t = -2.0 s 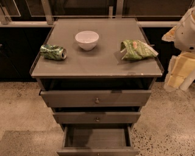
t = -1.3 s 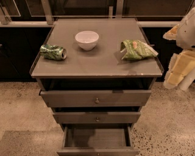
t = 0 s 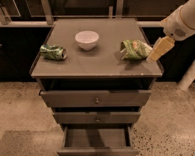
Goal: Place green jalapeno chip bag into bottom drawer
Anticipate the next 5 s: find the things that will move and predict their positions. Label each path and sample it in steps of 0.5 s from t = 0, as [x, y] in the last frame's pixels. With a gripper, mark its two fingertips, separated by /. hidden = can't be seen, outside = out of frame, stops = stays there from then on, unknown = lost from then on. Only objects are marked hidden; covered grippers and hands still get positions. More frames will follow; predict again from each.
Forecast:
green jalapeno chip bag: [138, 50] [138, 50] [138, 50] [137, 50] [135, 49] [133, 50] [131, 52] [132, 55] [133, 58] [134, 67] [136, 88]
robot gripper: [149, 61]/[160, 24] [148, 64]/[158, 30] [141, 68]/[148, 37] [133, 71]/[137, 42] [129, 73]/[131, 45] [128, 71]/[129, 46] [126, 66]/[127, 51] [131, 66]/[131, 53] [136, 65]/[134, 55] [139, 72]/[137, 63] [141, 92]/[139, 83]

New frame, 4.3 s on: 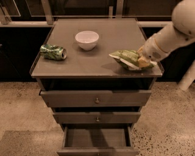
green jalapeno chip bag: [133, 60] [135, 81] [137, 101] [138, 115] [139, 116] [135, 120] [131, 123] [131, 124] [130, 128] [127, 127] [124, 126]
robot gripper: [139, 65]/[136, 56] [140, 85]/[139, 77] [142, 105]/[141, 97] [144, 119]/[143, 111] [145, 119]/[144, 112] [141, 123]/[140, 116] [137, 126]/[136, 120] [137, 128]/[136, 121] [136, 133]/[136, 127] [131, 133]/[131, 127] [128, 133]/[128, 126]

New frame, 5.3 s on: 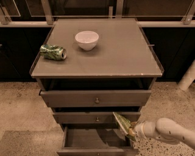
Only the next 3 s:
green jalapeno chip bag: [125, 126] [122, 133] [117, 138] [112, 142] [108, 143] [107, 142] [106, 142]
robot gripper: [128, 133]/[128, 126] [125, 139]/[125, 132] [120, 144]/[120, 138] [115, 147]/[115, 141] [111, 148]/[111, 142] [108, 149]/[111, 141] [105, 151]/[111, 140]

